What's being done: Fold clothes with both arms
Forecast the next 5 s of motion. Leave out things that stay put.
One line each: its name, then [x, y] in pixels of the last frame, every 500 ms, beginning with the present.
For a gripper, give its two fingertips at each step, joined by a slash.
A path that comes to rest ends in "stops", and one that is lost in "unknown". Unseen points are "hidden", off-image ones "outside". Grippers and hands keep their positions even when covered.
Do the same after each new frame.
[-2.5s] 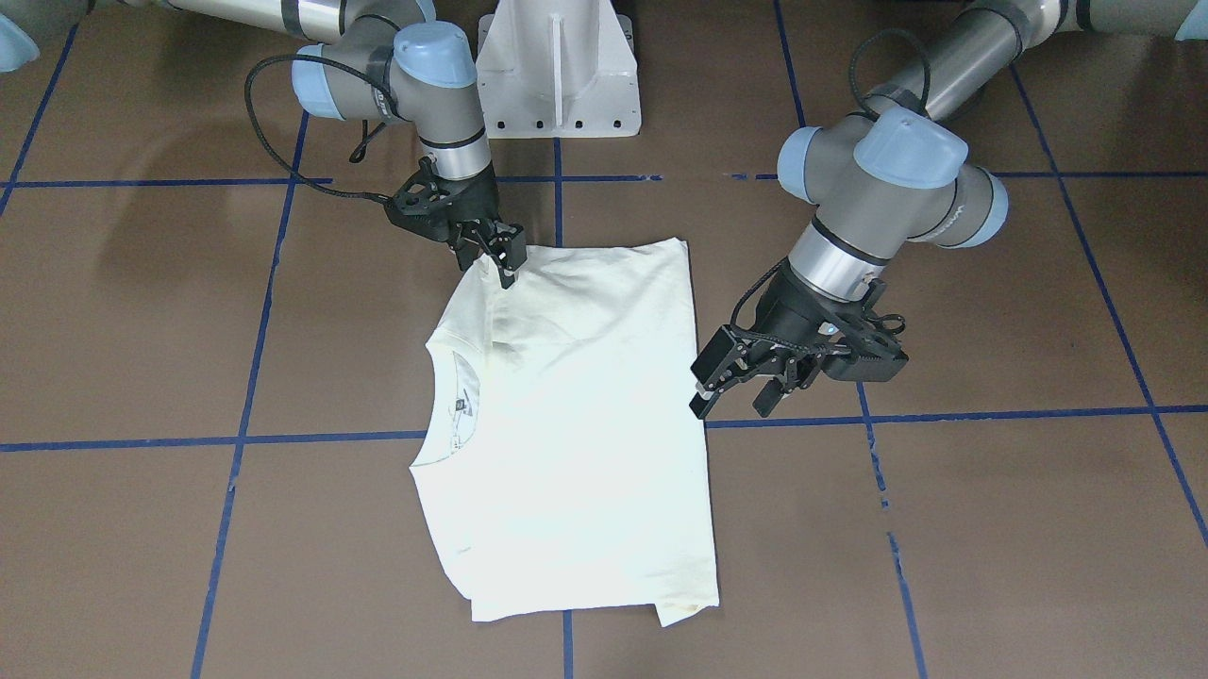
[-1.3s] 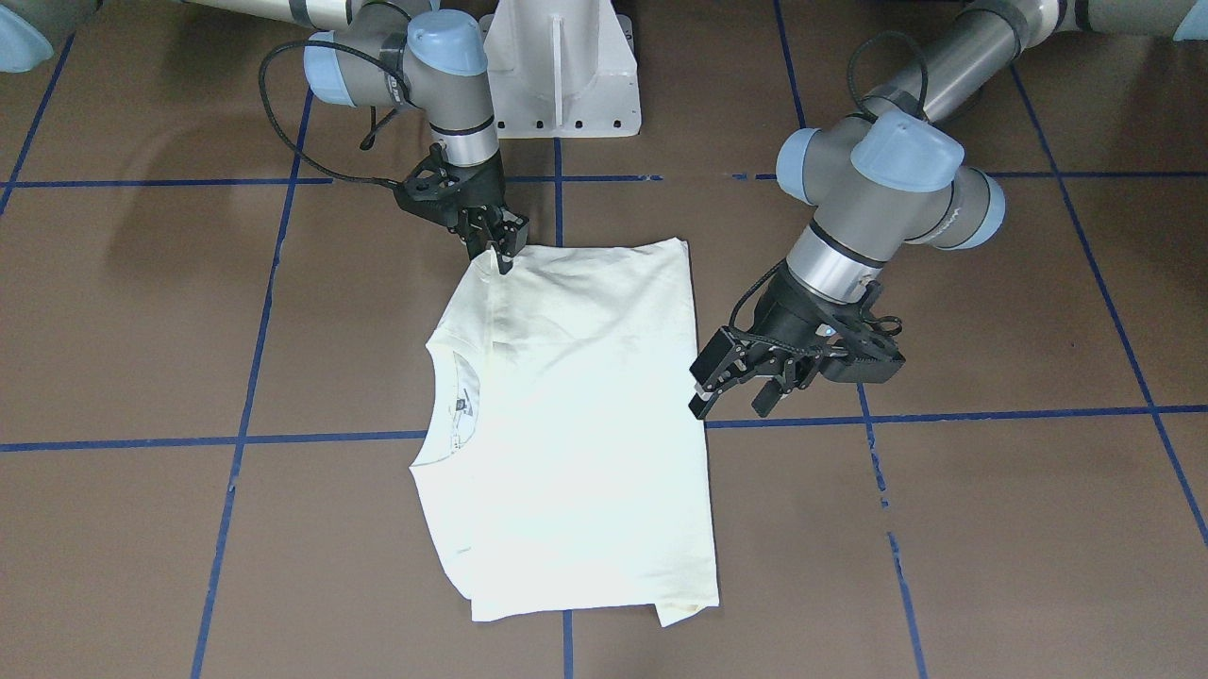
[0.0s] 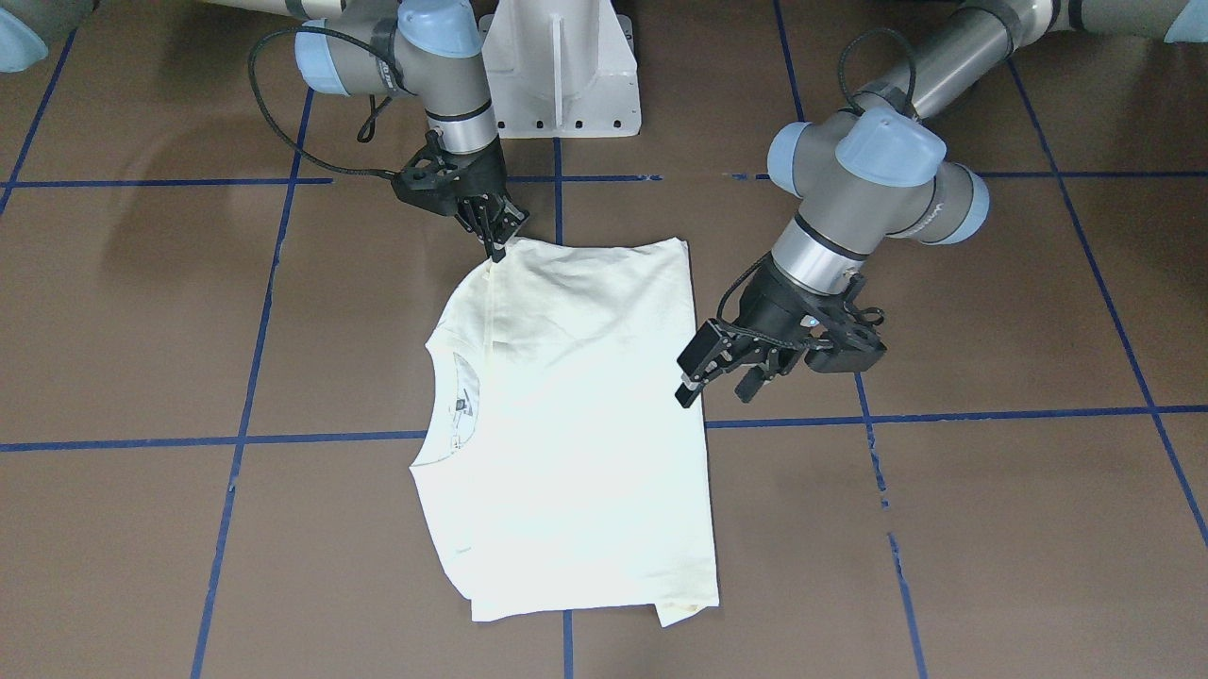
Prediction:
white T-shirt: [572, 430] [563, 417] [562, 415] [562, 415] [562, 415] [562, 410] [559, 389] [555, 373] [550, 371] [549, 381] [552, 401]
robot's left gripper: [701, 357]/[649, 360] [683, 256]/[637, 266] [674, 229]/[629, 242] [669, 232]/[636, 242] [669, 235]/[640, 243] [660, 241]/[657, 242] [655, 224]/[653, 225] [632, 170]/[630, 170] [644, 223]/[642, 223] [660, 329]/[658, 329] [652, 389]/[650, 390]
robot's right gripper: [492, 253]/[491, 252] [480, 242]/[479, 242] [483, 241]/[482, 241] [483, 241]/[482, 241] [482, 242]/[481, 241] [481, 242]/[480, 242] [482, 235]/[481, 234] [477, 176]/[476, 176] [472, 242]/[471, 242] [454, 358]/[453, 358] [466, 427]/[465, 427]

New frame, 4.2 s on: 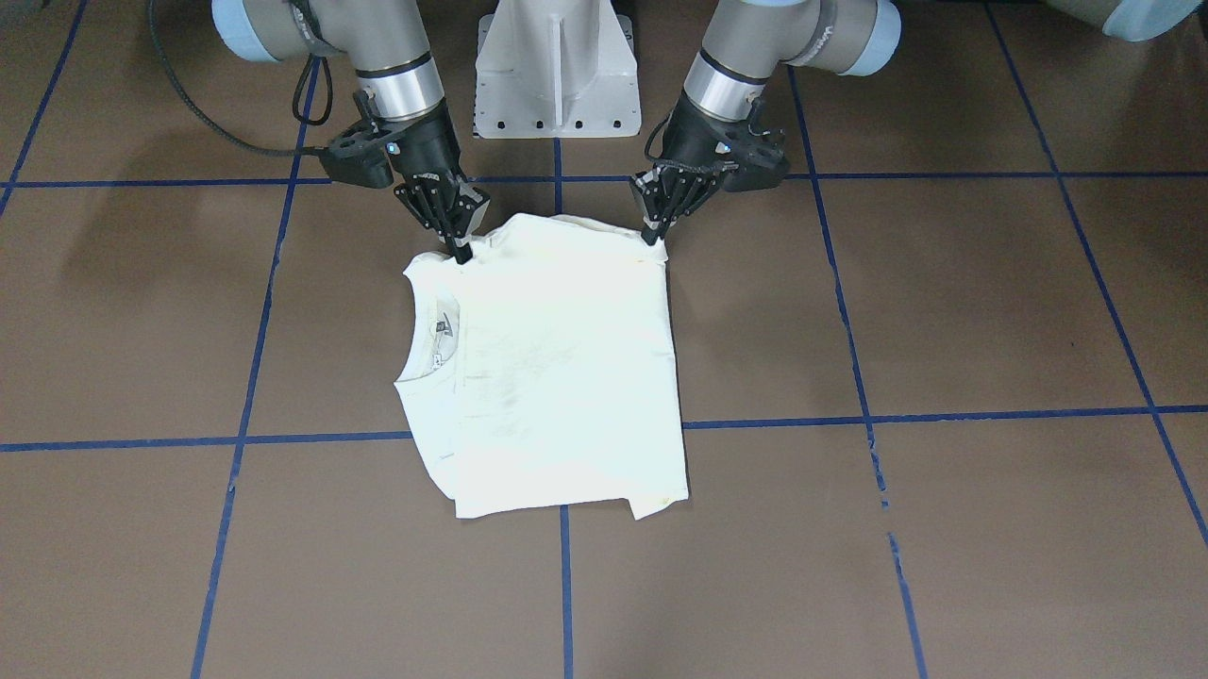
white T-shirt: [547, 370] [550, 390] [553, 410] [556, 416] stops
robot's left gripper: [655, 273]/[653, 273] [655, 361]/[652, 361] [659, 402]/[657, 403] [678, 433]/[676, 433] [673, 455]/[671, 455] [696, 472]/[678, 476] [648, 390]/[634, 391] [641, 365]/[640, 365] [697, 379]/[697, 379] [692, 390]/[692, 390] [668, 384]/[668, 384]
robot's right gripper: [459, 291]/[458, 291] [458, 399]/[457, 399] [471, 440]/[470, 439] [469, 469]/[468, 469] [466, 481]/[466, 480] stops

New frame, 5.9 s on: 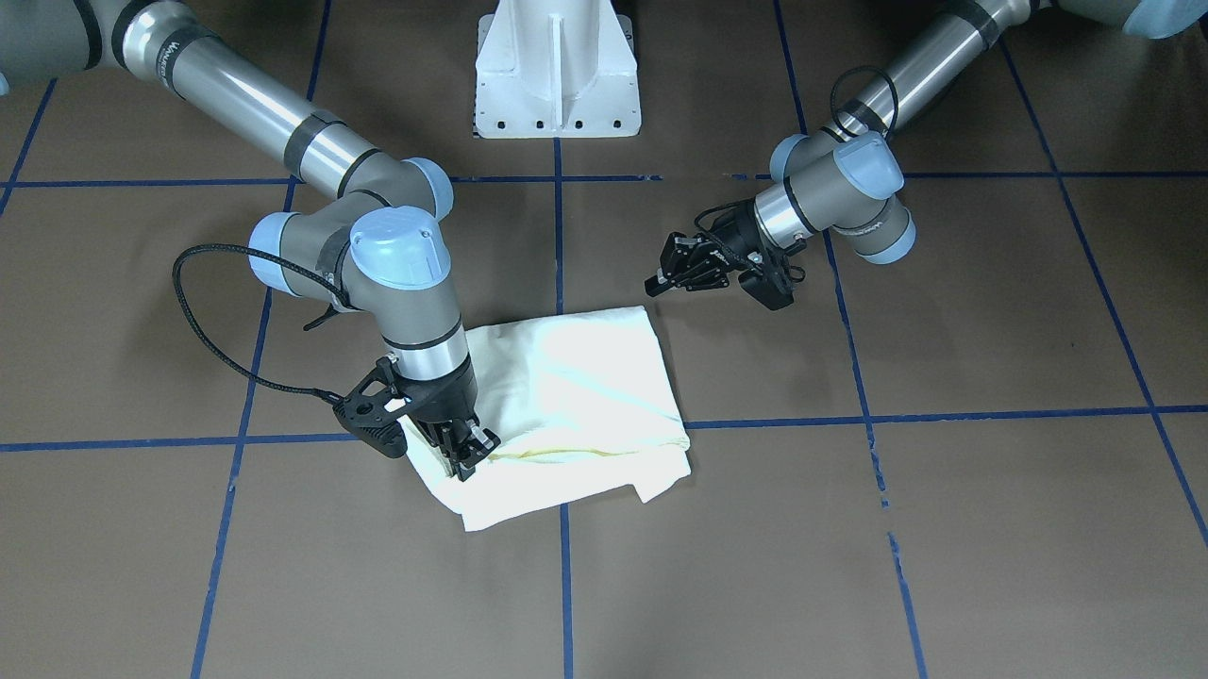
robot's left gripper: [645, 295]/[645, 295] [632, 282]/[632, 282] [610, 333]/[610, 333] [629, 350]/[628, 350] [644, 339]/[644, 339] [652, 337]/[652, 337] [706, 325]/[706, 325] [833, 351]/[833, 351] [1085, 339]/[1085, 339] outside outside
robot's right gripper: [467, 482]/[466, 481] [463, 484]/[462, 483] [462, 484]/[461, 484] [458, 486]/[457, 485] [456, 486]/[454, 485] [462, 487]/[433, 470] [475, 441]/[418, 417] [452, 385]/[396, 368] [260, 352]/[192, 344] outside outside

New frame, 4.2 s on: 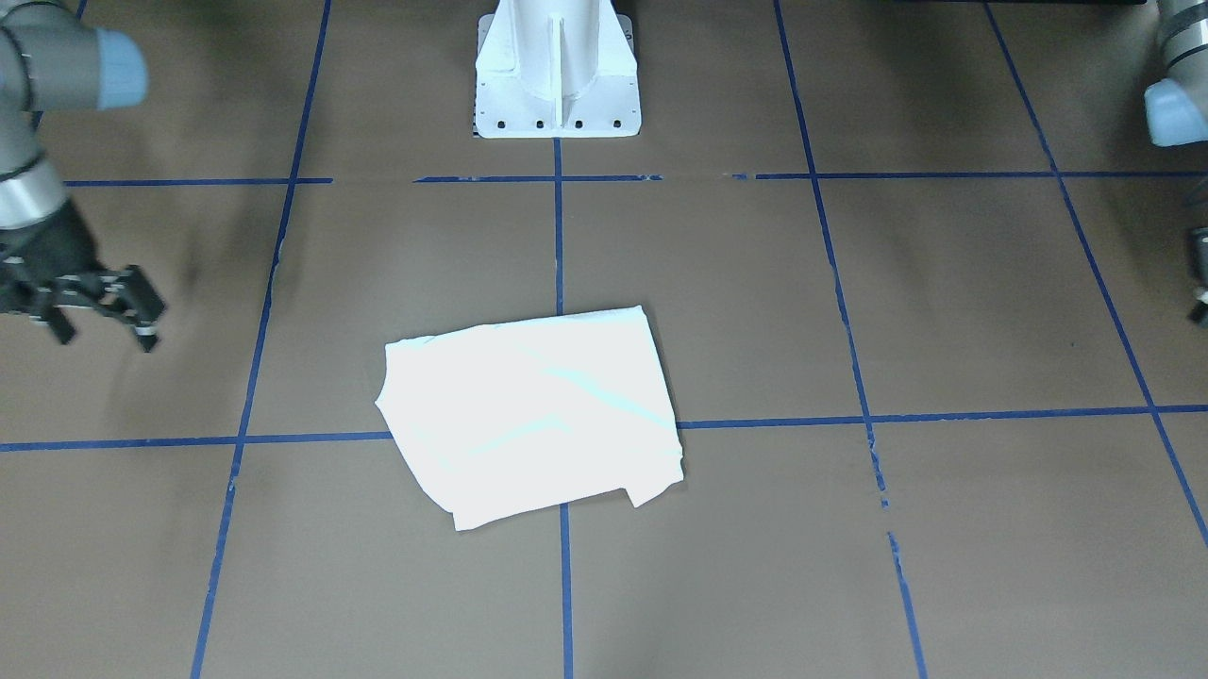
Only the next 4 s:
robot's left gripper: [1199, 329]/[1199, 329] outside outside outside outside outside outside outside outside
robot's right gripper: [153, 351]/[76, 344] outside outside stops

